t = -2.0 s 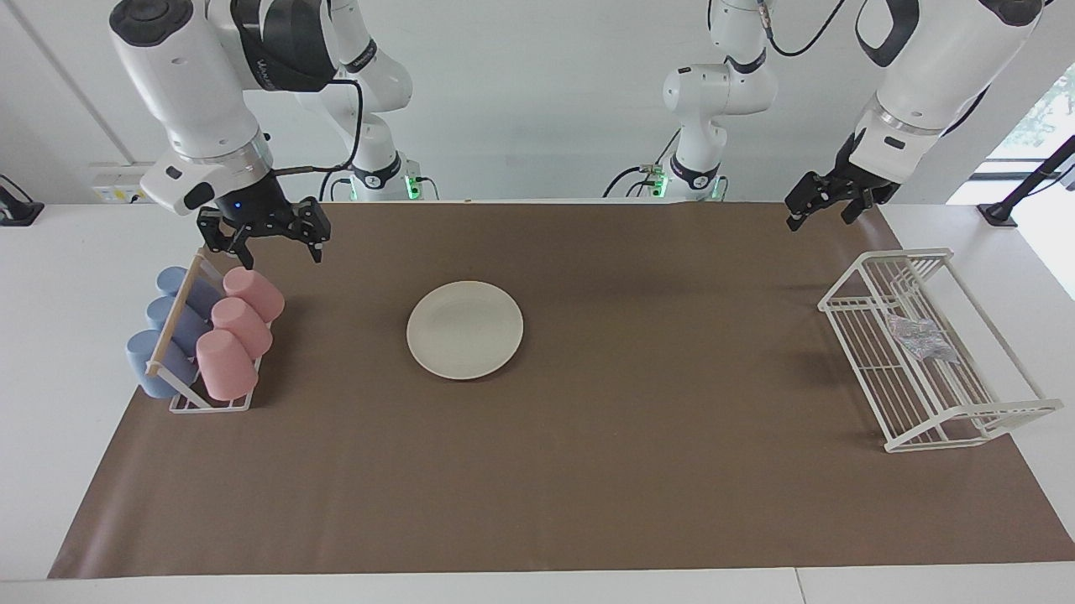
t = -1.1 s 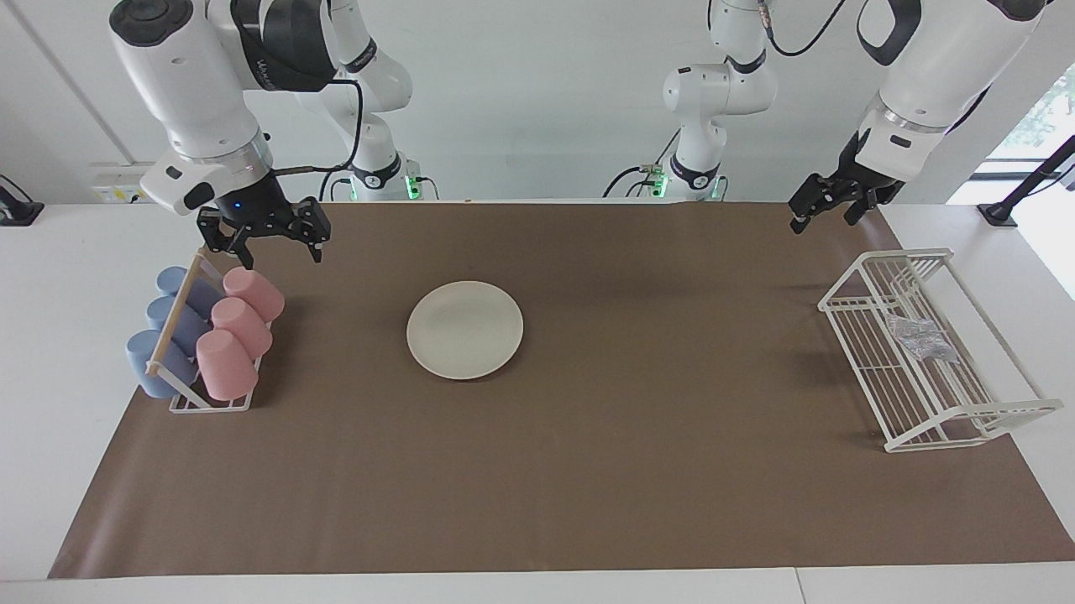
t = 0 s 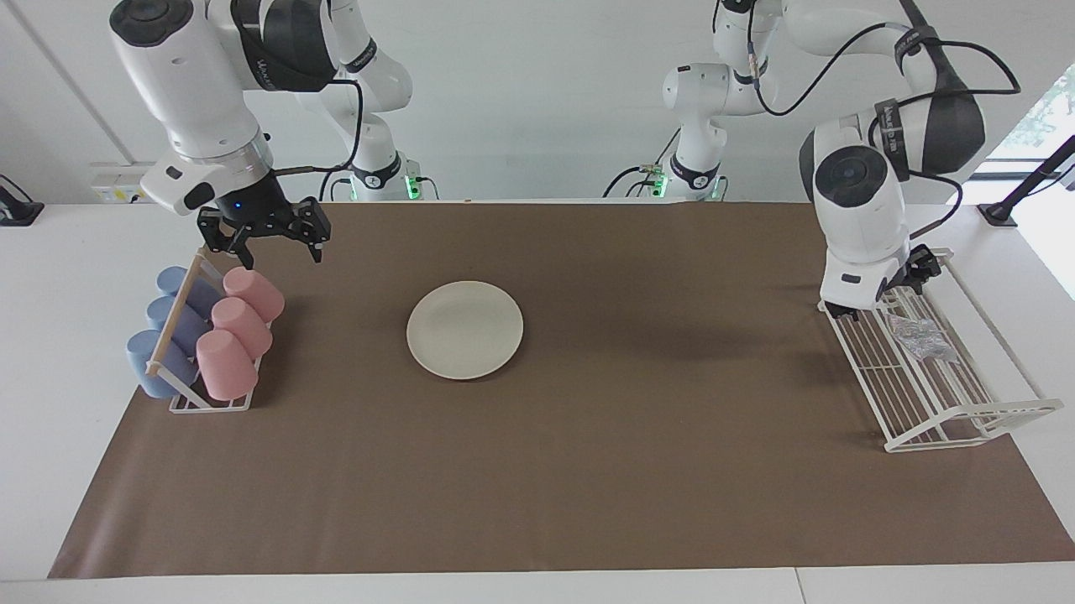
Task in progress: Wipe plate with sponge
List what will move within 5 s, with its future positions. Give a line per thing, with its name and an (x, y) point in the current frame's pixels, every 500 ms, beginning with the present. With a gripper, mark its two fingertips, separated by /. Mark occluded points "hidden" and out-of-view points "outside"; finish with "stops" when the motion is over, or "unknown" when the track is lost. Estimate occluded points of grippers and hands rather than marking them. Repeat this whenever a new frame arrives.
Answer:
silvery mesh sponge: (922, 339) (922, 339) (921, 338) (908, 330) (894, 322) (812, 295) (743, 271) (687, 254) (641, 246) (605, 246) (592, 243)
robot's left gripper: (858, 314)/(916, 289) (879, 351)/(930, 320) (891, 350)/(926, 326) (915, 340)/(919, 338) (888, 323)/(891, 320) (801, 287)/(803, 285) (743, 262)/(745, 262) (688, 243)/(689, 244) (657, 237)/(658, 238) (608, 239)/(609, 241) (600, 236)/(601, 238)
robot's right gripper: (253, 266)/(316, 260) (253, 266)/(317, 259) (256, 266)/(319, 259) (258, 266)/(321, 259) (265, 253)/(327, 249) (311, 238)/(365, 253) (344, 226)/(385, 255) (435, 199)/(454, 238) (466, 207)/(480, 245) (557, 223)/(561, 261) (568, 217)/(571, 255)

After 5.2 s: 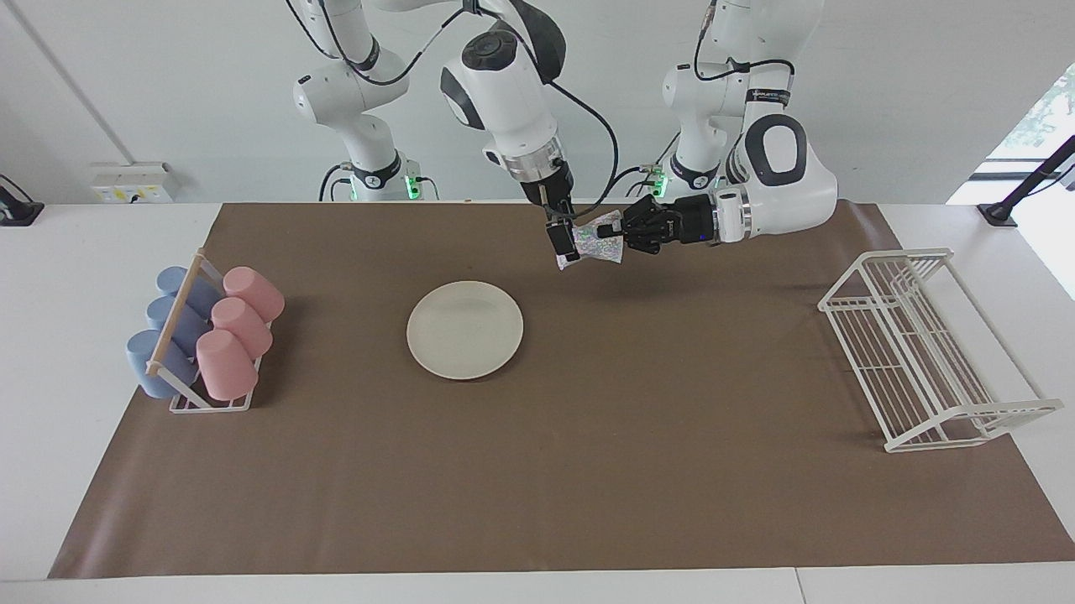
silvery mesh sponge: (591, 242) (591, 242) (591, 241) (567, 255) (528, 280) (505, 297) (478, 312) (450, 327) (477, 319) (471, 321) (449, 331)
robot's left gripper: (601, 233)/(601, 235) (600, 231)/(601, 233) (601, 231)/(601, 233) (602, 224)/(604, 240) (612, 217)/(617, 249) (636, 233)/(648, 260) (669, 245)/(688, 269) (685, 251)/(710, 267) (682, 250)/(713, 266) (686, 252)/(718, 268) (693, 257)/(728, 272)
robot's right gripper: (571, 222)/(574, 259) (578, 231)/(581, 263) (584, 245)/(585, 251) (579, 250)/(580, 253) (519, 287)/(521, 290) (492, 307)/(494, 310) (486, 318)/(488, 321) (438, 338)/(440, 341) (483, 320)/(485, 324) (465, 329)/(467, 332) (438, 340)/(440, 343)

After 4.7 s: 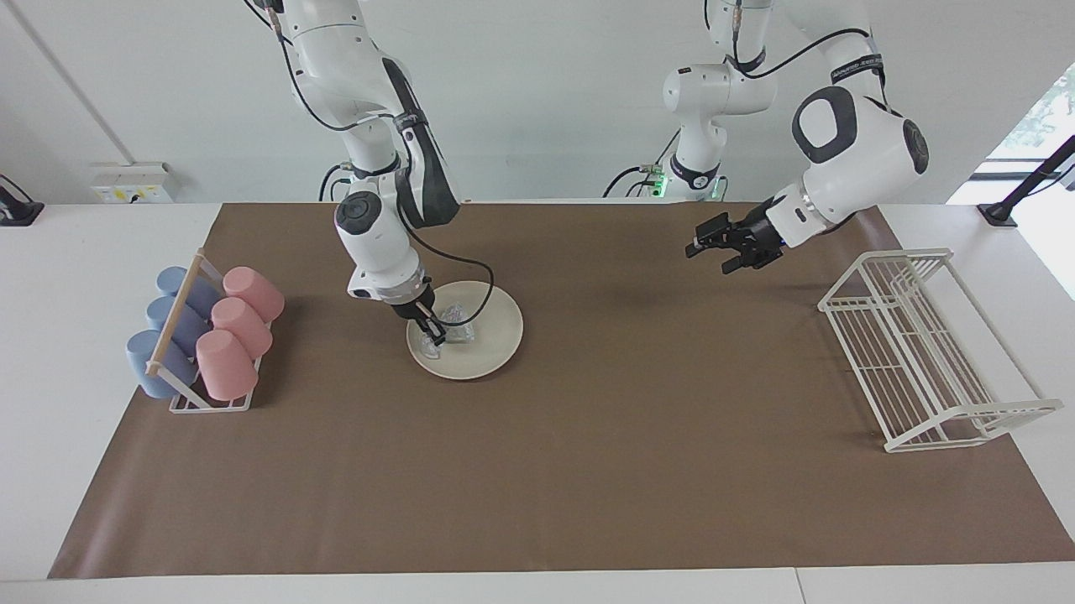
silvery mesh sponge: (447, 331) (463, 325) (507, 304) (536, 281) (566, 259) (573, 252) (580, 250) (581, 250) (578, 251) (579, 251) (587, 258)
robot's left gripper: (689, 254)/(723, 269) (694, 258)/(728, 273) (693, 258)/(727, 273) (684, 256)/(719, 273) (662, 238)/(682, 260) (645, 227)/(649, 253) (607, 228)/(614, 254) (600, 238)/(603, 247) (600, 242)/(600, 243) (600, 243)/(601, 244) (607, 251)/(607, 252)
robot's right gripper: (438, 340)/(440, 343) (457, 333)/(459, 336) (490, 318)/(492, 321) (514, 303)/(515, 307) (554, 266)/(555, 270) (564, 255)/(565, 259) (571, 249)/(572, 253) (571, 250)/(572, 254) (569, 253)/(570, 257) (553, 244)/(561, 272) (480, 253)/(507, 287)

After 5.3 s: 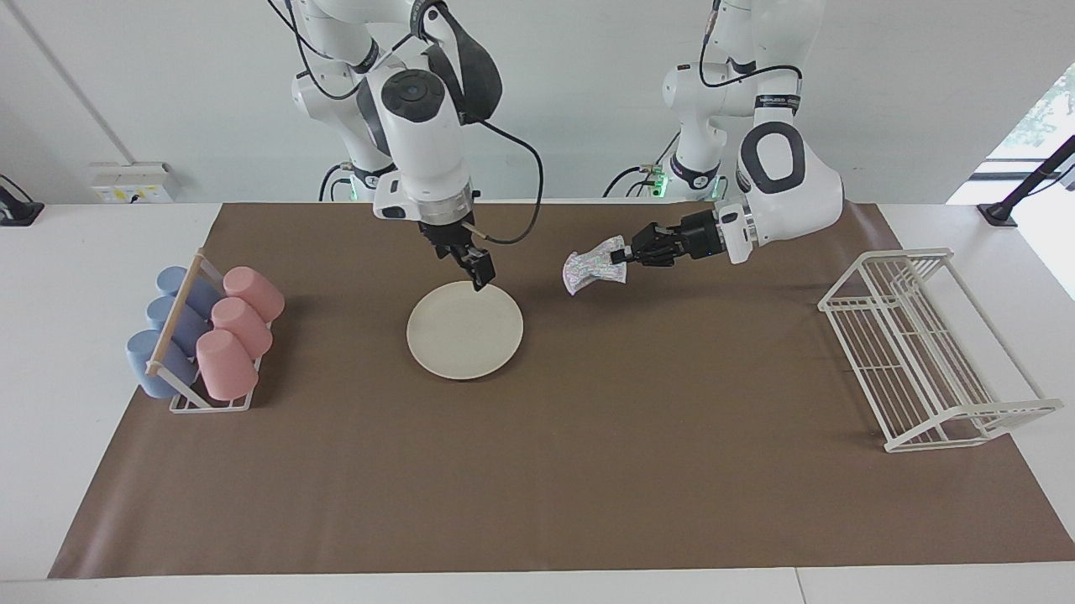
silvery mesh sponge: (595, 267) (616, 277) (633, 283) (675, 285) (750, 272) (827, 266) (896, 268) (909, 292) (917, 317) stops
robot's left gripper: (614, 260)/(614, 260) (631, 270)/(632, 270) (637, 273)/(638, 273) (675, 269)/(676, 269) (747, 259)/(749, 259) (813, 256)/(815, 255) (879, 263)/(881, 262) (896, 302)/(897, 301) (898, 316)/(900, 315) (894, 322)/(898, 319) (879, 334)/(912, 308)
robot's right gripper: (443, 259)/(477, 288) (316, 259)/(365, 279) (239, 248)/(298, 261) (223, 243)/(287, 252) (219, 229)/(284, 236) (256, 233)/(316, 235) (258, 237)/(318, 238) (258, 245)/(317, 247) (252, 240)/(311, 242) (242, 235)/(301, 238) (222, 232)/(281, 235)

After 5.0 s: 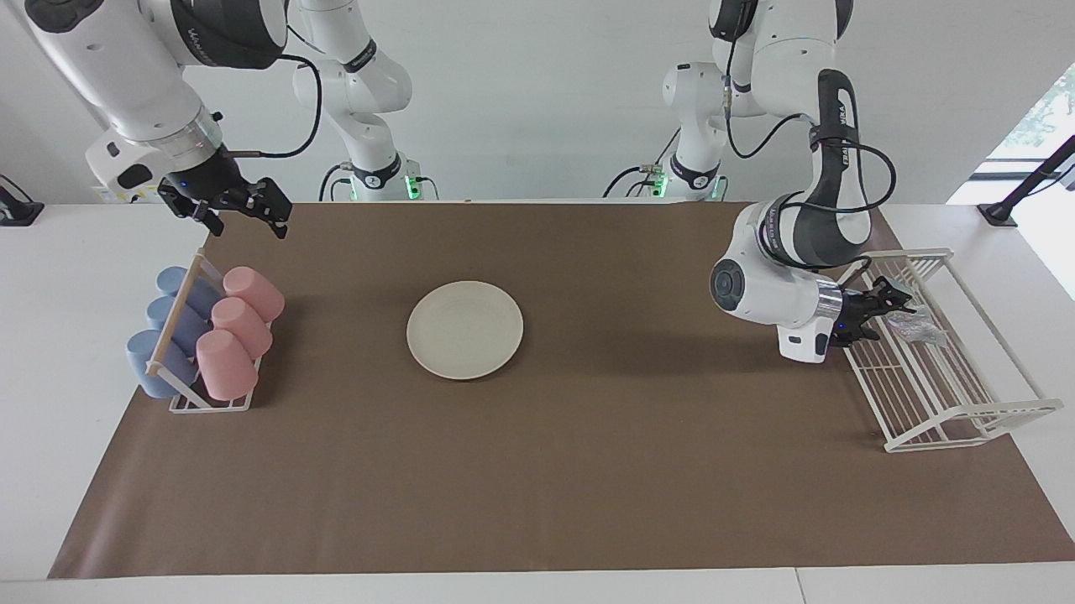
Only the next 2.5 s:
robot's left gripper: (880, 333)/(911, 309) (861, 341)/(905, 307) (847, 319)/(897, 285) (842, 283)/(891, 257) (812, 226)/(862, 213) (796, 226)/(845, 216)

